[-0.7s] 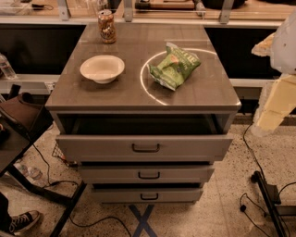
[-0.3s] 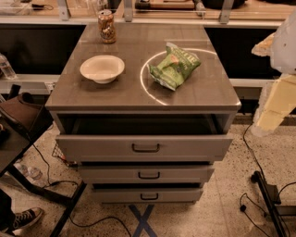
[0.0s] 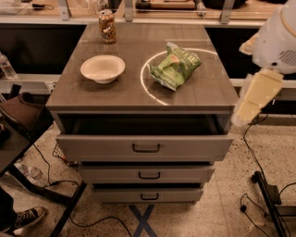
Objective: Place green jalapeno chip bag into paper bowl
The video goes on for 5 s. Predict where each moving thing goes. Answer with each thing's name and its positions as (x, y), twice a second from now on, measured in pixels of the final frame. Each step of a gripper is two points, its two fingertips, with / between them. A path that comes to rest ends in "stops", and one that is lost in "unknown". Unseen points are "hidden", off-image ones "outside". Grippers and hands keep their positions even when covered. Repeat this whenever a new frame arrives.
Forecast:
green jalapeno chip bag: (174, 67) (174, 67) (174, 67) (174, 67) (174, 67) (170, 68) (167, 68) stops
robot gripper: (237, 123)/(241, 50) (197, 97)/(215, 47) (172, 80)/(193, 45) (162, 76)/(182, 46) (158, 76)/(176, 51) (159, 76)/(169, 58) (159, 74)/(165, 63) (160, 72)/(163, 66) stops

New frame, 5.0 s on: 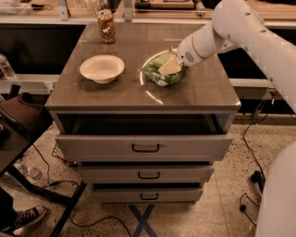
green jalapeno chip bag: (166, 68) (165, 59) (164, 50) (156, 44) (139, 41) (125, 42) (115, 45) (108, 48) (105, 51) stops
robot gripper: (160, 72)/(163, 66) (158, 60)/(161, 55) (157, 49)/(160, 44) (150, 43)/(153, 38) (134, 40)/(137, 35) (119, 42)/(123, 37) (109, 45)/(113, 40) (102, 48)/(106, 43) (99, 51)/(102, 45) stops

